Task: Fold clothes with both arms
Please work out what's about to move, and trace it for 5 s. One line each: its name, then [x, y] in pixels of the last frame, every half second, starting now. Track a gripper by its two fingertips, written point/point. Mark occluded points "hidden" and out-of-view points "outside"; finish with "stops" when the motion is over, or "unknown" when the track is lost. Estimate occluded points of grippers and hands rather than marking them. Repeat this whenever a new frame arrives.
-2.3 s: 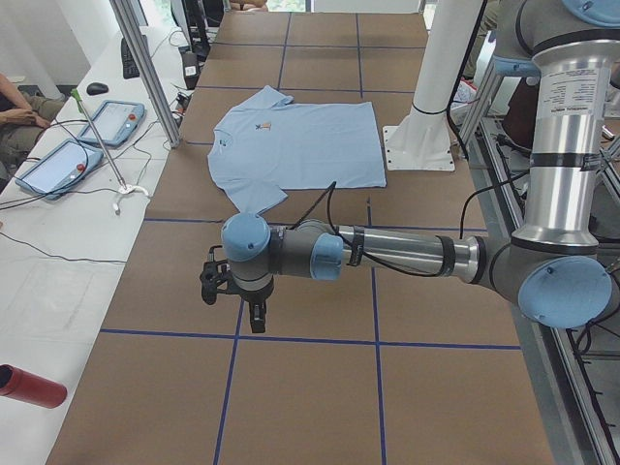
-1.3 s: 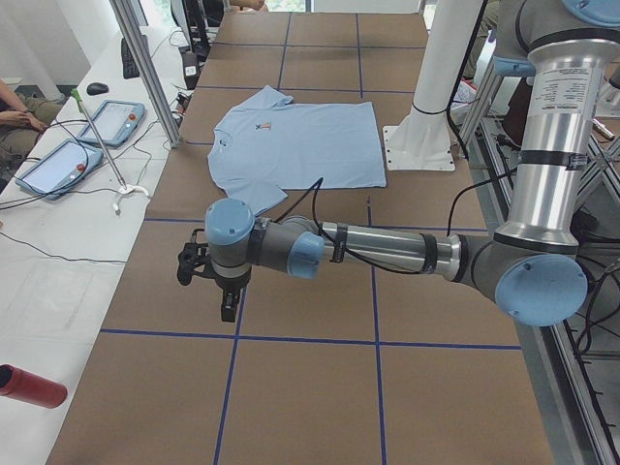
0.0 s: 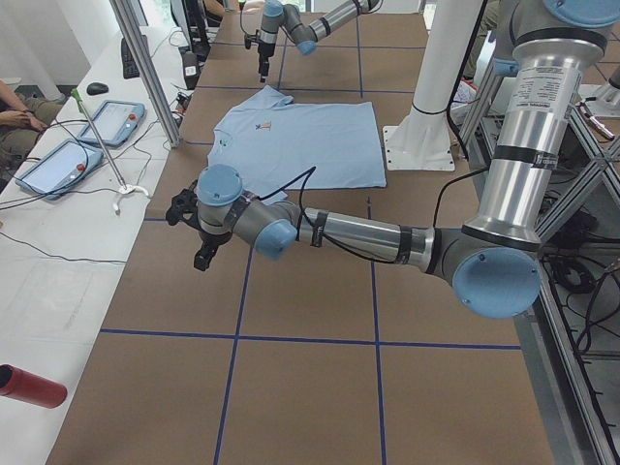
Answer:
robot's left gripper: [206, 264]/[223, 237] [205, 260]/[220, 232] [205, 262]/[220, 233] [205, 261]/[220, 233] [206, 260]/[221, 232] [206, 260]/[222, 232] [206, 262]/[221, 233] [202, 250]/[214, 223] [227, 220]/[232, 197] [243, 215]/[244, 195] [244, 221]/[245, 202]
robot's right gripper: [263, 84]/[261, 75] [268, 91]/[267, 82] [268, 93]/[267, 87] [266, 90]/[266, 90] [267, 94]/[267, 94] [249, 114]/[249, 114] [246, 126]/[246, 122] [250, 122]/[251, 110] [264, 94]/[268, 82] [272, 82]/[276, 71] [273, 82]/[277, 70]

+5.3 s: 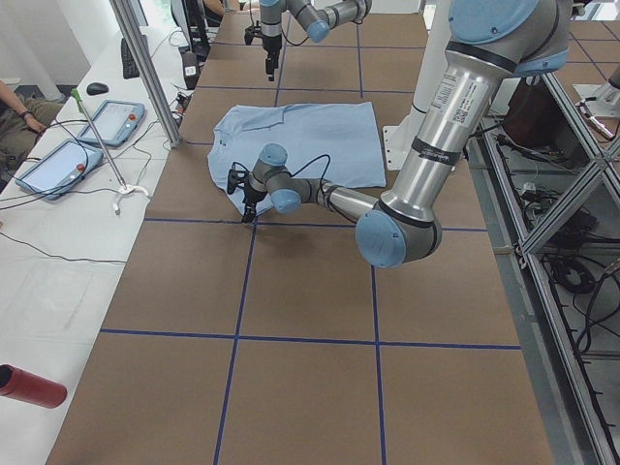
robot's left gripper: [244, 221]/[246, 203] [244, 221]/[245, 206] [245, 221]/[246, 206] [245, 221]/[246, 208] [246, 217]/[246, 209] [250, 202]/[250, 202] [252, 173]/[252, 172] [242, 158]/[242, 157] [242, 157]/[241, 146] [255, 161]/[256, 143] [275, 163]/[278, 145]
robot's right gripper: [273, 82]/[276, 70] [273, 83]/[277, 71] [272, 83]/[276, 71] [272, 83]/[276, 71] [273, 83]/[277, 71] [273, 83]/[276, 71] [274, 83]/[277, 71] [274, 85]/[277, 73] [274, 85]/[277, 74] [285, 90]/[289, 80] [318, 98]/[321, 89]

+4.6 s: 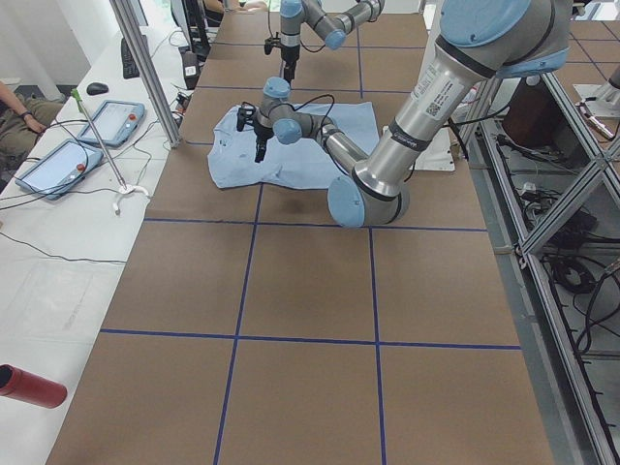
robot's left gripper: [257, 161]/[258, 144] [277, 164]/[280, 146] [283, 159]/[287, 141] [285, 156]/[289, 137] [285, 155]/[289, 136] [285, 155]/[289, 136] [285, 155]/[289, 137] [285, 156]/[289, 137] [301, 166]/[301, 146] [350, 179]/[344, 161] [381, 187]/[372, 170]
robot's right gripper: [288, 91]/[292, 81] [322, 98]/[325, 89] [352, 103]/[354, 93] [363, 108]/[364, 97] [366, 109]/[367, 99] [367, 110]/[367, 104] [368, 109]/[368, 105] [368, 107]/[368, 106] [367, 105]/[367, 104] [364, 102]/[364, 101] [362, 101]/[362, 101]

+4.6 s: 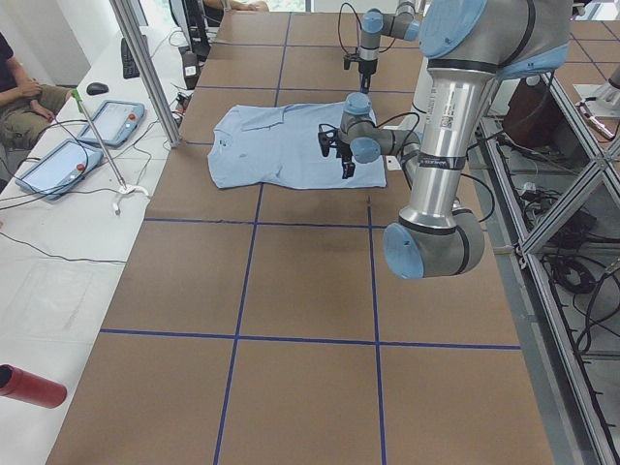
light blue T-shirt: [294, 146] [294, 146] [294, 146] [294, 145] [294, 144] [296, 143] [300, 141] [304, 139] [307, 139] [310, 140] [313, 141]
robot's left gripper: [355, 180]/[348, 162] [382, 187]/[373, 171] [385, 190]/[376, 176] [385, 192]/[377, 180] [384, 189]/[379, 182] [382, 186]/[382, 185] [385, 175]/[384, 175] [388, 165]/[388, 165] [399, 153]/[399, 153] [408, 149]/[408, 148] [390, 149]/[390, 149]
robot's right gripper: [363, 102]/[363, 101] [362, 101]/[362, 101] [361, 101]/[361, 101] [360, 101]/[360, 100] [359, 100]/[359, 100] [359, 100]/[359, 100] [359, 98]/[359, 98] [371, 86]/[371, 86] [388, 73]/[388, 73] [390, 71]/[390, 71] [370, 71]/[370, 71]

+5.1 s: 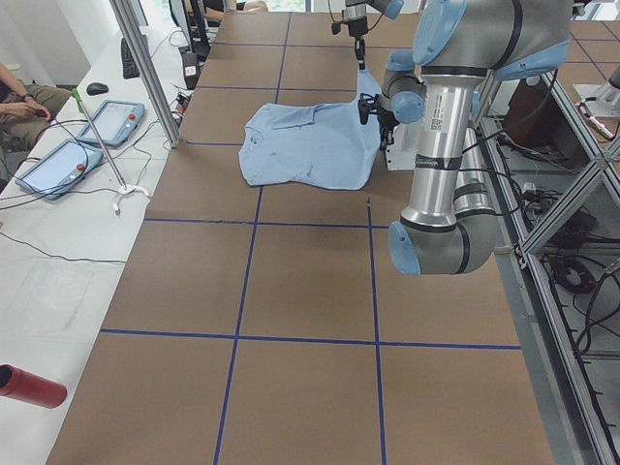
light blue T-shirt: [314, 141] [307, 141] [300, 141] [294, 142] [290, 143] [285, 144] stops
robot's left gripper: [383, 150]/[383, 149] [354, 149]/[354, 148] [322, 149]/[322, 149] [288, 154]/[288, 154] [261, 168]/[261, 167] [251, 179]/[251, 179] [249, 179]/[249, 178] [248, 175]/[248, 174] [248, 175]/[247, 164] [248, 170]/[247, 152] [249, 166]/[248, 147]
robot's right gripper: [364, 71]/[364, 71] [335, 72]/[335, 72] [313, 77]/[313, 77] [290, 80]/[290, 80] [271, 89]/[272, 88] [262, 93]/[262, 92] [260, 93]/[260, 93] [259, 94]/[260, 94] [256, 95]/[262, 91] [281, 98]/[289, 92] [314, 101]/[320, 94]

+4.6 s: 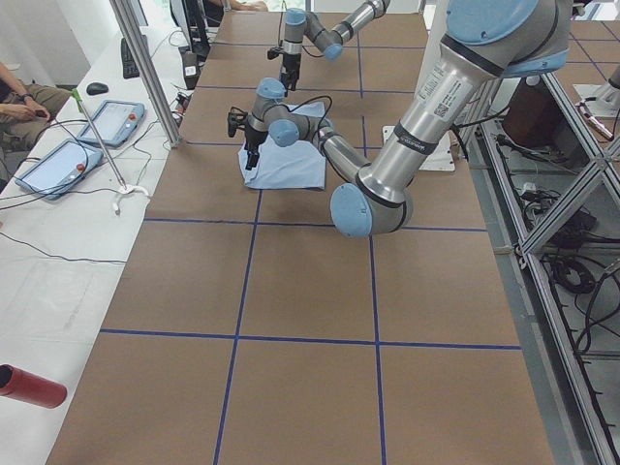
light blue T-shirt: [284, 146] [284, 146] [284, 146] [284, 146] [284, 146] [287, 145] [308, 134] [328, 124] [335, 122] stops
robot's left gripper: [248, 170]/[247, 151] [249, 165]/[248, 147] [249, 165]/[248, 147] [250, 165]/[249, 147] [250, 167]/[249, 149] [250, 167]/[249, 149] [250, 168]/[249, 149] [250, 169]/[249, 151] [252, 171]/[251, 153] [273, 166]/[269, 147] [331, 164]/[321, 147]
robot's right gripper: [285, 98]/[293, 93] [316, 101]/[321, 95] [322, 107]/[327, 100] [322, 109]/[326, 102] [323, 109]/[325, 105] [324, 106]/[325, 106] [345, 100]/[345, 100] [379, 93]/[379, 92] [395, 94]/[395, 91] [375, 87]/[376, 80] [346, 75]/[350, 71]

